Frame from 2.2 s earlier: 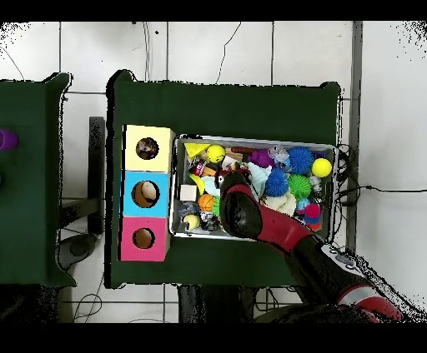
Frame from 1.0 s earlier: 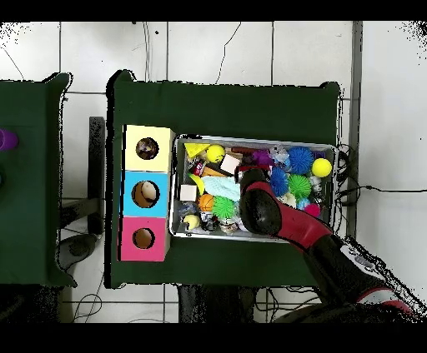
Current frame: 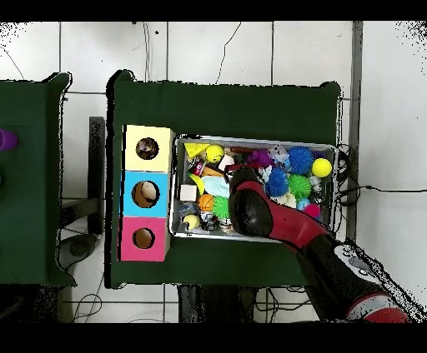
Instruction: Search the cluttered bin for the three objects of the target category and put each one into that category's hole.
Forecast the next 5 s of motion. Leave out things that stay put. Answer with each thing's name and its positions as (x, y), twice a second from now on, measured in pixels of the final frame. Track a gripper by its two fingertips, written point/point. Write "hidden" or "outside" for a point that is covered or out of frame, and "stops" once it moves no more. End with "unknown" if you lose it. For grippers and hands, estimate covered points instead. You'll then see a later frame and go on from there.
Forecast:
gripper: (240, 155)/(240, 155) (245, 156)/(245, 156) (241, 154)/(256, 152) (240, 155)/(254, 154) (239, 160)/(252, 158) (245, 168)/(258, 167) (239, 169)/(252, 168) (224, 166)/(237, 164) (222, 167)/(235, 166) (229, 172)/(241, 170) (232, 172)/(244, 171)

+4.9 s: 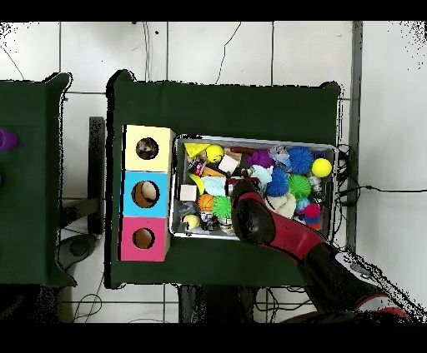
gripper: (232, 172)/(244, 171) (232, 171)/(244, 170) (233, 170)/(246, 169) (240, 160)/(253, 159) (237, 157)/(250, 155) (231, 165)/(244, 164) (236, 173)/(248, 172) (238, 174)/(251, 173) (236, 175)/(248, 174) (234, 172)/(246, 172) (240, 170)/(240, 170)

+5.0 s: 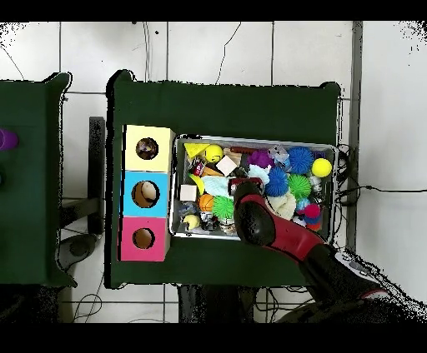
gripper: (240, 170)/(240, 170) (238, 168)/(238, 168) (240, 163)/(240, 163) (244, 152)/(244, 152) (240, 152)/(254, 151) (238, 160)/(251, 158) (224, 184)/(235, 180) (219, 177)/(231, 171) (219, 165)/(231, 159) (224, 160)/(236, 154) (231, 146)/(243, 141)

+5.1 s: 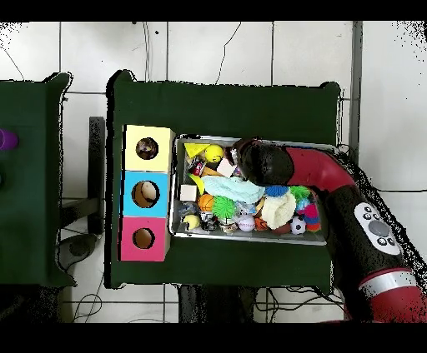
yellow smiley ball: (213, 154) (213, 154) (213, 154) (213, 154) (213, 154) (213, 154) (213, 154) (213, 154) (212, 154) (209, 153) (201, 150)
pale wooden cube: (226, 167) (226, 167) (226, 167) (226, 167) (226, 167) (226, 167) (225, 167) (225, 167) (224, 167) (222, 167) (214, 166)
yellow wedge: (195, 149) (195, 149) (195, 149) (195, 149) (195, 149) (195, 149) (195, 149) (195, 149) (195, 149) (192, 150) (185, 152)
gripper: (232, 145)/(244, 140) (237, 145)/(248, 140) (250, 149)/(261, 144) (249, 157)/(260, 151) (239, 168)/(249, 162) (237, 170)/(247, 164) (236, 169)/(246, 164) (236, 169)/(246, 163) (236, 169)/(246, 162) (235, 160)/(235, 160) (228, 159)/(228, 159)

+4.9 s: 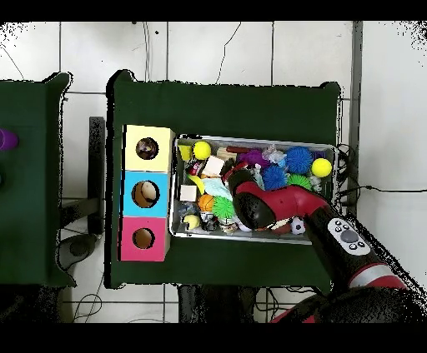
gripper: (228, 159)/(228, 159) (228, 161)/(228, 161) (238, 172)/(238, 172) (244, 175)/(244, 175) (243, 176)/(243, 176) (245, 181)/(245, 181) (233, 185)/(240, 181) (224, 190)/(235, 184) (224, 191)/(235, 184) (224, 190)/(236, 184) (226, 184)/(237, 179)

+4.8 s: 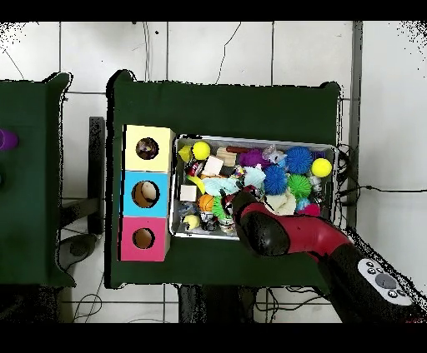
gripper: (226, 188)/(237, 182) (222, 178)/(234, 172) (217, 166)/(229, 160) (218, 166)/(230, 161) (229, 163)/(242, 161) (252, 157)/(266, 158) (260, 160)/(274, 161) (256, 160)/(270, 162) (244, 156)/(258, 157) (242, 153)/(256, 155) (246, 153)/(260, 155)

